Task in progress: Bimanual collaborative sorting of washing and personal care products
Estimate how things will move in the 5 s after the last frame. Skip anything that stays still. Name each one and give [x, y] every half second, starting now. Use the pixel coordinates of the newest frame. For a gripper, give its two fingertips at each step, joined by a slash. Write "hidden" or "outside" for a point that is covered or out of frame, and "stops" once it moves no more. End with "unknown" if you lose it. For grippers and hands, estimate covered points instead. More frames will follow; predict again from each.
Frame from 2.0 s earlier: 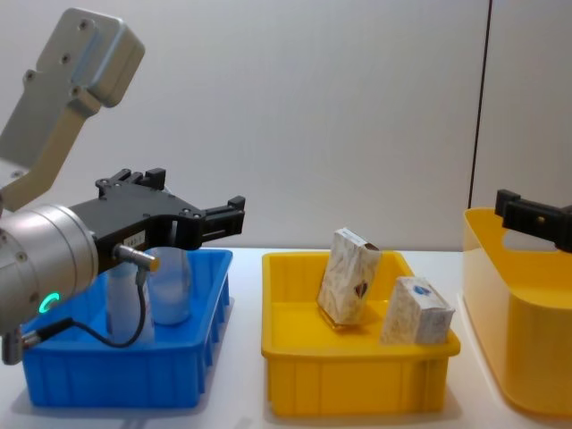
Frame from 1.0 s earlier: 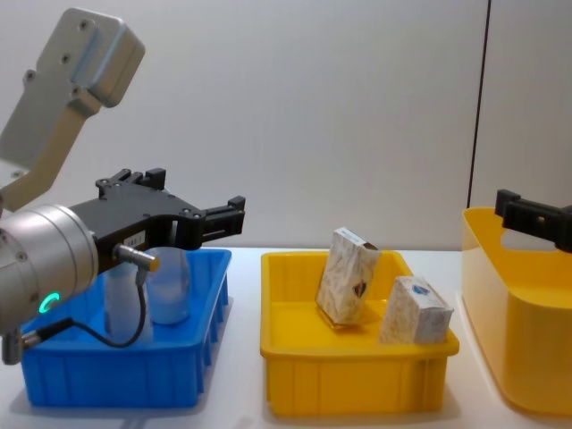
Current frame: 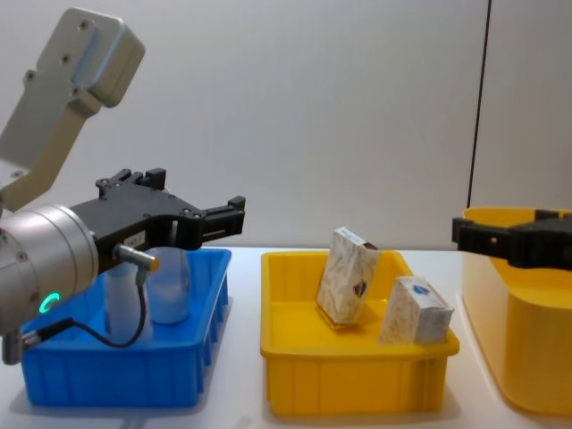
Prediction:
white patterned carton with blue logo: [414, 328] [414, 328] [414, 328] [414, 328] [414, 328] [413, 328] [408, 326] [408, 316] [419, 275] [437, 215] [451, 168]
right gripper: [459, 230]/[544, 220] [432, 269]/[510, 261] [410, 295]/[484, 289] [397, 303]/[468, 297] [384, 310]/[453, 305] [375, 315]/[439, 310] [384, 311]/[431, 306] [389, 299]/[429, 295] [404, 256]/[443, 253] [427, 195]/[465, 195] [445, 146]/[483, 147]

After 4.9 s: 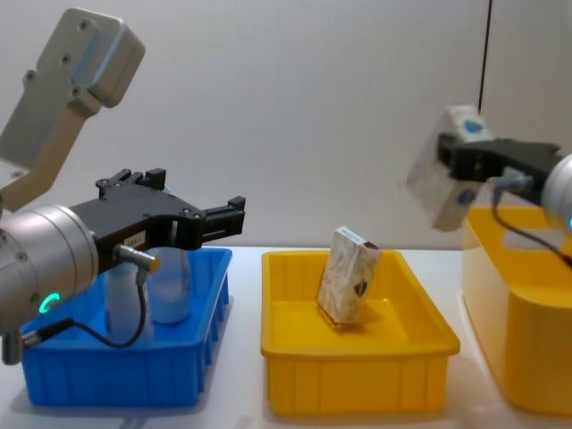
left gripper: [157, 176]/[238, 204] [157, 176]/[238, 204] [157, 176]/[238, 204] [157, 176]/[238, 204] [146, 178]/[227, 206] [135, 180]/[217, 209] [124, 181]/[206, 211] [72, 198]/[156, 222] [68, 231]/[149, 247] [81, 241]/[156, 255] [97, 248]/[156, 259]
right gripper: [445, 146]/[483, 147] outside outside outside outside outside [561, 182]/[570, 173] [559, 179]/[570, 170] stops

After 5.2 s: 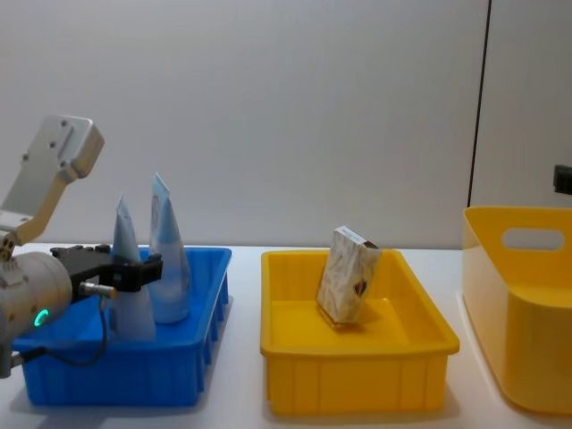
blue and white tube with red logo: [130, 283] [123, 277] [113, 247] [101, 200] [134, 157] [210, 127] [280, 114] [315, 108] [324, 106] stops
left gripper: [104, 251]/[156, 261] [116, 251]/[144, 258] [110, 222]/[133, 227] [97, 177]/[121, 182] [126, 135]/[154, 140] [201, 105]/[230, 110] [272, 92]/[302, 96] [309, 86]/[338, 90] [318, 84]/[347, 88] stops
right gripper: [559, 178]/[570, 169] [559, 178]/[570, 169] [559, 178]/[570, 169] [559, 178]/[570, 169] [559, 178]/[570, 169] [559, 178]/[570, 169] [559, 178]/[570, 169] [553, 178]/[570, 167] [513, 179]/[570, 162] [448, 188]/[516, 165] [376, 194]/[434, 166]

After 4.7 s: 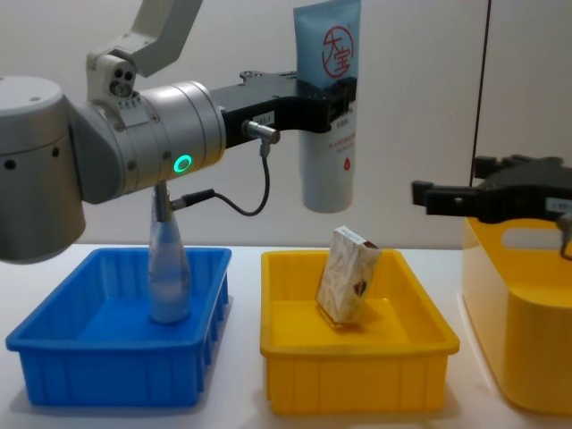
blue and white tube with red logo: [327, 106] [328, 105] [328, 105] [328, 105] [326, 106] [333, 106] [343, 106] [396, 122] [466, 144] [537, 167] [565, 212]
left gripper: [322, 84]/[350, 88] [322, 84]/[351, 88] [322, 84]/[351, 88] [322, 84]/[351, 88] [322, 84]/[351, 88] [314, 79]/[361, 90] [303, 74]/[372, 92] stops
right gripper: [419, 192]/[483, 167] [347, 195]/[402, 164] [316, 193]/[369, 161] [295, 186]/[345, 156] [293, 175]/[328, 154] [307, 162]/[337, 148] [325, 150]/[351, 140] [381, 158]/[409, 151] [451, 178]/[483, 172] [521, 198]/[557, 193] [550, 225]/[570, 220]

